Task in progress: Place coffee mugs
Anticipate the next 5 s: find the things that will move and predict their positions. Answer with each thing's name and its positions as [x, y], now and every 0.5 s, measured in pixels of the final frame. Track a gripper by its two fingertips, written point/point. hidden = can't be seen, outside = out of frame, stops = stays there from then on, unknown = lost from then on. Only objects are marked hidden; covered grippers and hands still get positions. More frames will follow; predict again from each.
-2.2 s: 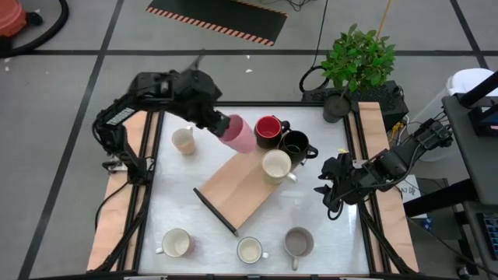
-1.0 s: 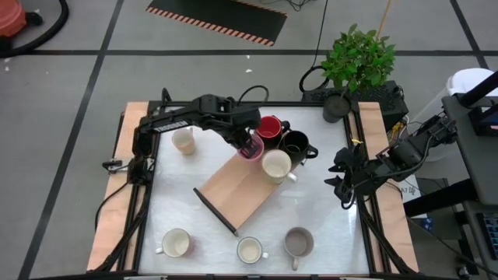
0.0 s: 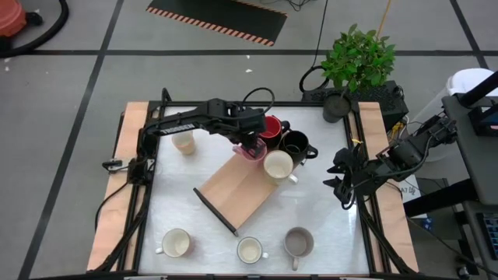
grey mug: [298, 244] [298, 244] [298, 244] [298, 244] [298, 244] [298, 244] [298, 244] [298, 244] [297, 244] [288, 239] [274, 223]
robot's left gripper: [242, 135]/[250, 141] [237, 125]/[245, 133] [229, 115]/[236, 125] [231, 133]/[237, 144] [235, 144]/[241, 155] [236, 159]/[243, 169] [237, 170]/[245, 178] [237, 175]/[245, 184] [237, 175]/[245, 184] [237, 176]/[244, 186] [236, 169]/[242, 180]
robot's right gripper: [323, 182]/[327, 172] [320, 185]/[324, 176] [306, 209]/[309, 202] [304, 247]/[306, 242] [315, 244]/[315, 238] [320, 250]/[314, 236] [329, 257]/[316, 243] [315, 261]/[304, 251] [306, 253]/[302, 250] [300, 252]/[300, 252] [285, 233]/[285, 233]

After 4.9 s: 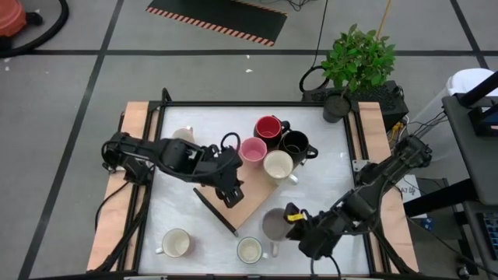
grey mug: [277, 227] [265, 210] [260, 201] [257, 196] [255, 193] [253, 191] [253, 191] [253, 191] [254, 190] stops
robot's left gripper: [237, 170]/[243, 181] [235, 168]/[242, 179] [235, 168]/[243, 178] [236, 167]/[243, 177] [236, 167]/[243, 177] [236, 164]/[243, 175] [235, 157]/[241, 168] [227, 146]/[233, 157] stops
robot's right gripper: [288, 237]/[288, 237] [275, 219]/[275, 219] [272, 208]/[272, 208] [269, 198]/[267, 197] [267, 190]/[261, 186] [278, 191]/[277, 179] [269, 208]/[272, 198] [265, 218]/[270, 206] [260, 217]/[267, 202] [262, 211]/[265, 204] [265, 209]/[267, 205]

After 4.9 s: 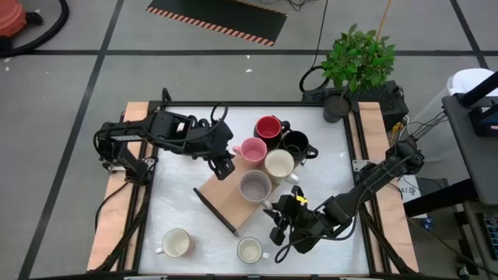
yellow patterned mug: hidden hidden hidden [184, 141] [184, 141] [184, 141] [184, 141] [187, 138] [196, 135] [203, 146] [216, 157]
robot's left gripper: [227, 145]/[234, 155] [226, 145]/[233, 156] [226, 145]/[233, 156] [217, 139]/[222, 151] [197, 132]/[203, 141] [183, 139]/[189, 146] [183, 144]/[189, 150] [188, 144]/[189, 145] [195, 135]/[196, 136] [204, 147]/[205, 148] [217, 158]/[218, 158]
robot's right gripper: [264, 209]/[265, 206] [270, 208]/[271, 205] [271, 202]/[272, 198] [272, 204]/[274, 199] [275, 210]/[278, 204] [275, 215]/[278, 209] [276, 215]/[278, 209] [276, 215]/[279, 208] [274, 200]/[277, 195] [267, 169]/[269, 163] [267, 164]/[270, 157]

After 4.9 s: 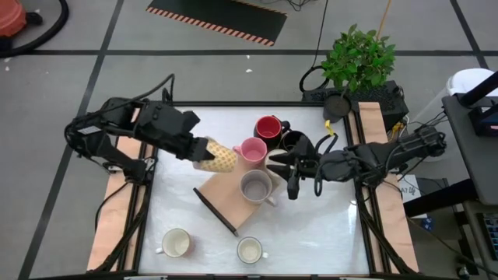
yellow patterned mug: [215, 157] [219, 158] [226, 164] [229, 166] [232, 169] [234, 171] [233, 172] [233, 172] [236, 169] [239, 165] [241, 163]
robot's left gripper: [213, 155]/[214, 156] [219, 162]/[220, 163] [224, 169]/[225, 171] [227, 171]/[228, 173] [228, 165]/[232, 170] [231, 161]/[239, 170] [212, 154]/[218, 164] [211, 172]/[215, 183] [225, 183]/[229, 192] [230, 178]/[235, 187] [231, 175]/[236, 184]
robot's right gripper: [267, 165]/[269, 158] [274, 163]/[277, 156] [277, 162]/[280, 155] [277, 161]/[280, 155] [278, 162]/[280, 155] [278, 162]/[280, 155] [279, 172]/[281, 165] [288, 194]/[288, 194] [284, 214]/[284, 214] [283, 204]/[283, 204] [284, 210]/[284, 210]

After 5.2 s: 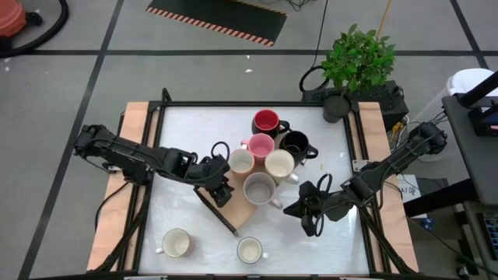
red and white mug: [177, 243] [177, 243] [177, 243] [177, 243] [177, 243] [177, 243] [177, 243] [177, 243] [182, 237] [179, 233] [183, 221]
robot's left gripper: [229, 179]/[234, 188] [224, 181]/[229, 190] [220, 182]/[225, 191] [186, 192]/[191, 200] [164, 210]/[173, 216] [163, 216]/[173, 223] [166, 224]/[176, 233] [174, 222]/[178, 233] [181, 225]/[181, 226] [178, 220]/[179, 221] [177, 216]/[178, 217]
robot's right gripper: [284, 212]/[284, 212] [281, 207]/[281, 207] [278, 199]/[278, 199] [280, 202]/[280, 202] [282, 189]/[282, 189] [282, 189]/[282, 189] [282, 190]/[282, 190] [282, 190]/[282, 190] [285, 187]/[285, 187] [286, 187]/[286, 187] [288, 193]/[288, 193]

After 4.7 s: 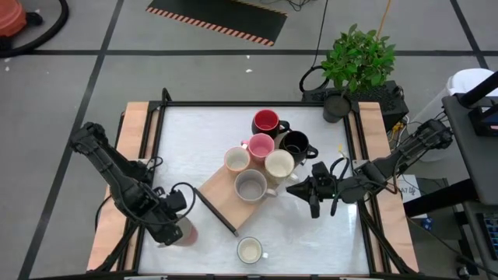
red and white mug: [178, 232] [185, 215] [193, 199] [200, 183] [205, 185] [207, 182] [209, 177] stops
robot's left gripper: [177, 219]/[177, 220] [178, 210]/[178, 212] [190, 190]/[190, 191] [196, 170]/[196, 171] [206, 171]/[206, 173] [207, 169]/[207, 170] [211, 161]/[211, 165] [214, 162]/[214, 167] stops

